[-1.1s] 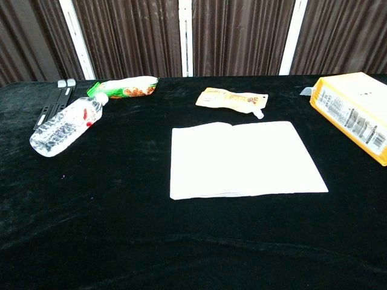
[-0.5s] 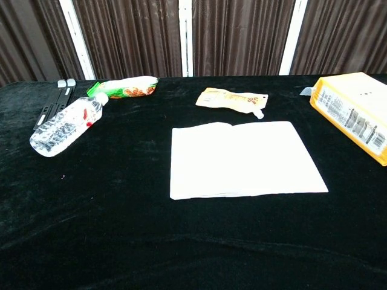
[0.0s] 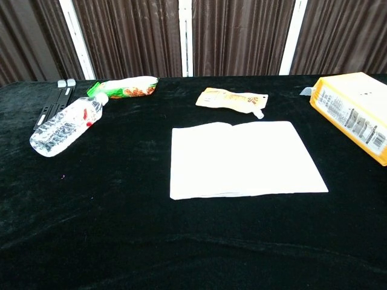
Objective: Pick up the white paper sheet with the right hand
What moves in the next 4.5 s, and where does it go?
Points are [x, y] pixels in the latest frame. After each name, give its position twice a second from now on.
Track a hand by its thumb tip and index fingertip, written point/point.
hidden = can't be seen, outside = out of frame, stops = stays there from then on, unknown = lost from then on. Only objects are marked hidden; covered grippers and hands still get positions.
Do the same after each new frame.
white paper notebook: [244, 159] [244, 159] [244, 159] [244, 159] [244, 159] [244, 159] [244, 159] [243, 154] [254, 141] [276, 127]
robot hand with orange fingertips: outside [312, 160]/[290, 94] [272, 187]/[253, 123] [249, 196]/[235, 134] [239, 198]/[228, 140] [227, 201]/[219, 144] [219, 198]/[214, 147] [216, 184]/[214, 134] [227, 158]/[229, 111] [270, 141]/[280, 95]

